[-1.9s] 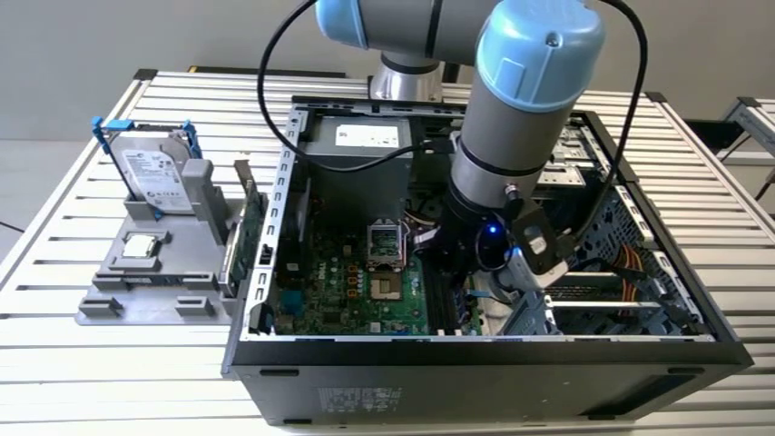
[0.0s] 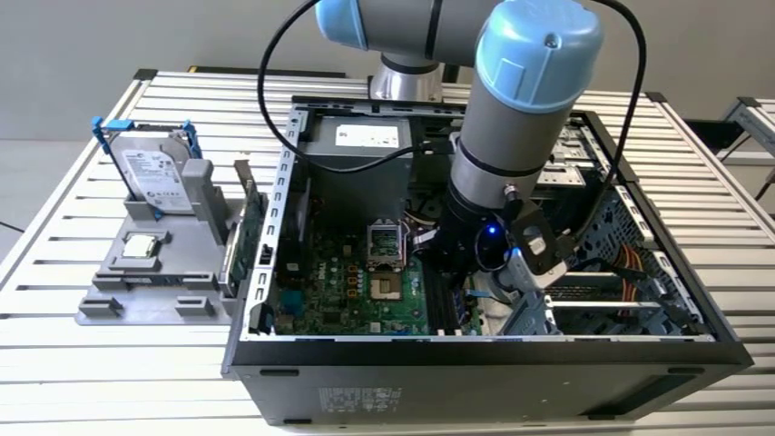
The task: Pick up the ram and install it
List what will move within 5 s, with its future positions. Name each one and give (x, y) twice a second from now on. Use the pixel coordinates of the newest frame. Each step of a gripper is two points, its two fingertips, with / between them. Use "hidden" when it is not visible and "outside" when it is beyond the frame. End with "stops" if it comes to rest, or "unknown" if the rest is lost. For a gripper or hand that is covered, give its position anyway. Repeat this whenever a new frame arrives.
gripper: (455, 282)/(455, 282) (455, 283)/(455, 283) (455, 281)/(455, 281) (454, 280)/(454, 280) (453, 280)/(453, 280) (453, 280)/(453, 280) (452, 280)/(452, 280) (452, 280)/(452, 280) (452, 281)/(452, 281) (465, 279)/(440, 279) (486, 275)/(420, 277)

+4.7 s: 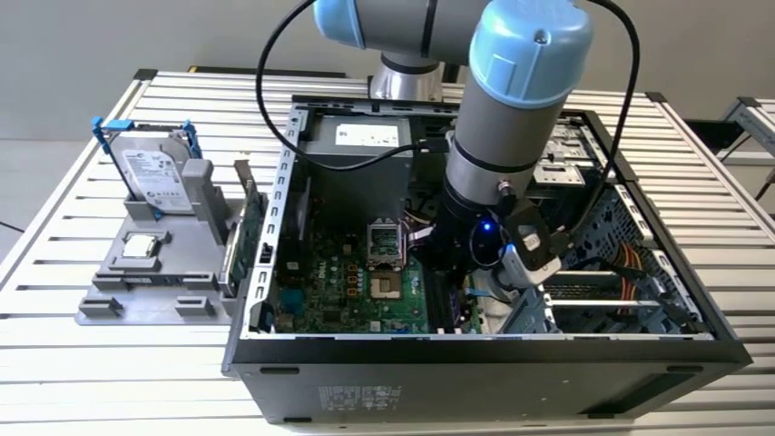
gripper: (486, 275)/(420, 276) (486, 274)/(420, 276) (492, 260)/(423, 262) (494, 256)/(424, 258) (457, 263)/(457, 263) stops

